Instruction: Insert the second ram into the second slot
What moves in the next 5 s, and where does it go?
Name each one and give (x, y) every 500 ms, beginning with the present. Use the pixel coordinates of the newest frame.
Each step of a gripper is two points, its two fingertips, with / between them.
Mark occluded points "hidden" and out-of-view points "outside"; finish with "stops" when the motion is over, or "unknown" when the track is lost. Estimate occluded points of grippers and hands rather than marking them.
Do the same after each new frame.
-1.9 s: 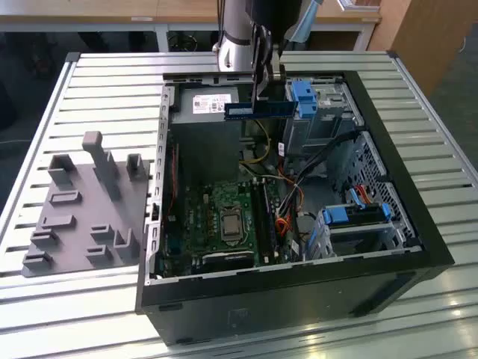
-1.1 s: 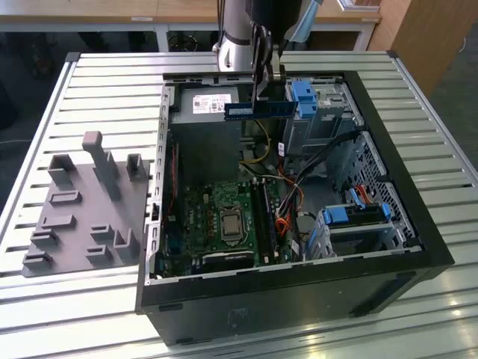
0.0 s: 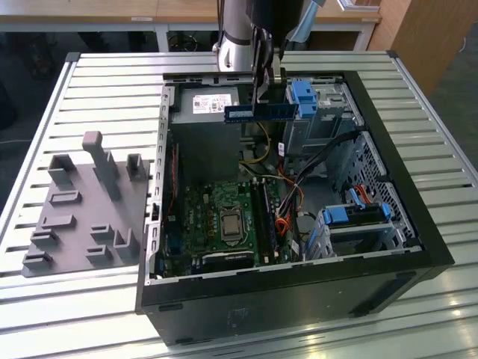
blue RAM stick: (261, 113) (261, 114) (262, 116) (262, 118) (262, 119) (263, 121) (263, 123) (263, 125) (264, 127) stops
black two-finger gripper: (261, 115)/(261, 111) (261, 117)/(261, 113) (261, 118)/(261, 114) (261, 120)/(261, 116) (261, 122)/(261, 118) (261, 123)/(261, 119) (261, 125)/(261, 121) (262, 127)/(262, 123) (262, 129)/(262, 125) stops

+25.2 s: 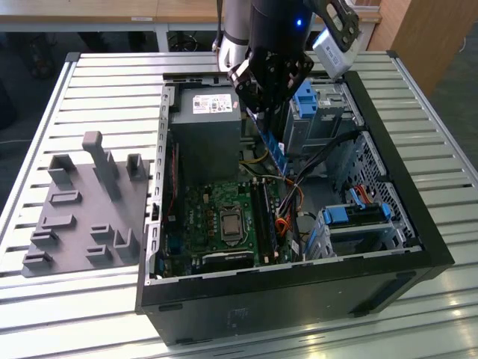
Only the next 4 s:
blue RAM stick: (267, 137) (267, 138) (267, 139) (267, 140) (267, 142) (267, 144) (267, 147) (266, 149) (266, 151)
black two-finger gripper: (261, 132)/(266, 131) (261, 133)/(266, 132) (261, 134)/(267, 133) (261, 135)/(267, 133) (261, 137)/(267, 135) (261, 139)/(267, 138) (261, 141)/(267, 140) (261, 143)/(267, 142) (261, 145)/(267, 144)

